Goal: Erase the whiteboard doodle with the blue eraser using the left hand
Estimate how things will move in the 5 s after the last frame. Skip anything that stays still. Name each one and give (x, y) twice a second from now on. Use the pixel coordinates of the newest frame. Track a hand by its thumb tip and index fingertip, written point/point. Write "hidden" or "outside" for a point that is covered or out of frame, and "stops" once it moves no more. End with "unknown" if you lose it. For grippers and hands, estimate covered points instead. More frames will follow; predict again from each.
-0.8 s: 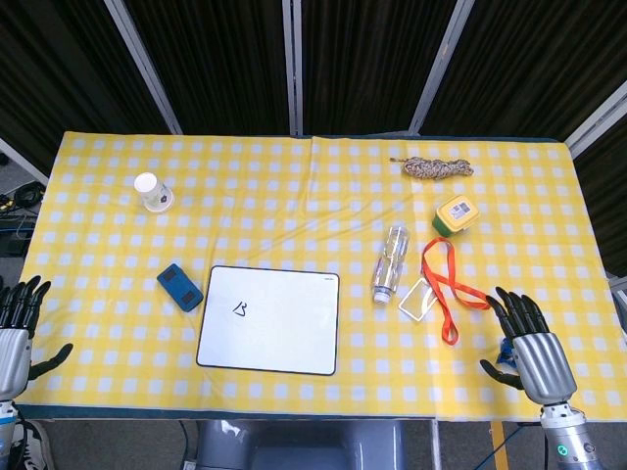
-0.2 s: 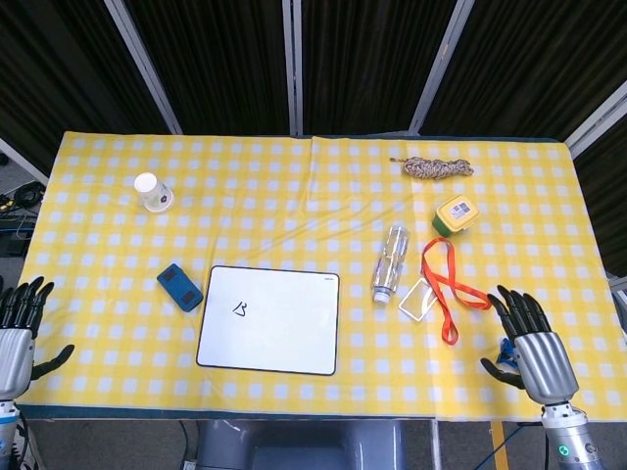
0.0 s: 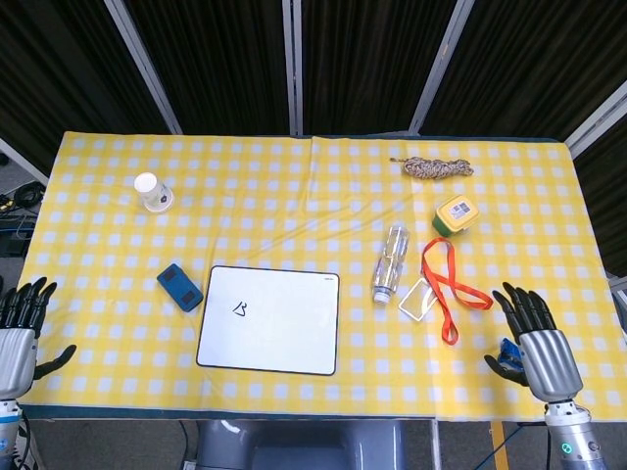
blue eraser: (180, 287) (180, 287) (180, 287) (180, 287) (180, 287) (186, 282) (204, 280) (235, 298) (259, 321) (251, 318) (254, 322)
left robot hand: (74, 347)/(55, 284) (101, 335)/(102, 274) (127, 317)/(147, 264) (153, 303)/(184, 263) (172, 308)/(203, 275) (182, 302)/(204, 273) (204, 297)/(219, 270) (235, 314)/(250, 287) (259, 336)/(275, 310) (251, 334)/(267, 307) (254, 337)/(269, 310)
right robot hand: (485, 356)/(493, 292) (493, 352)/(504, 287) (501, 346)/(516, 282) (508, 341)/(526, 277) (511, 341)/(530, 276) (510, 341)/(529, 277) (509, 341)/(527, 277) stops

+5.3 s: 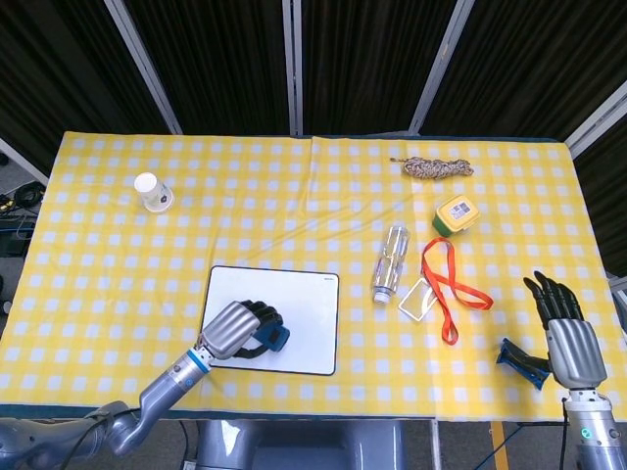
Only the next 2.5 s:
blue eraser: (266, 332) (246, 316) (185, 281) (156, 281) (171, 282) (177, 280)
left robot hand: (266, 347)/(281, 320) (247, 331)/(261, 305) (188, 297)/(199, 269) (160, 297)/(169, 268) (159, 298)/(166, 259) (127, 314)/(121, 258)
right robot hand: (506, 343)/(524, 278) (505, 343)/(523, 280) (500, 346)/(516, 283) (495, 350)/(508, 286) (493, 352)/(505, 287) (489, 355)/(498, 290)

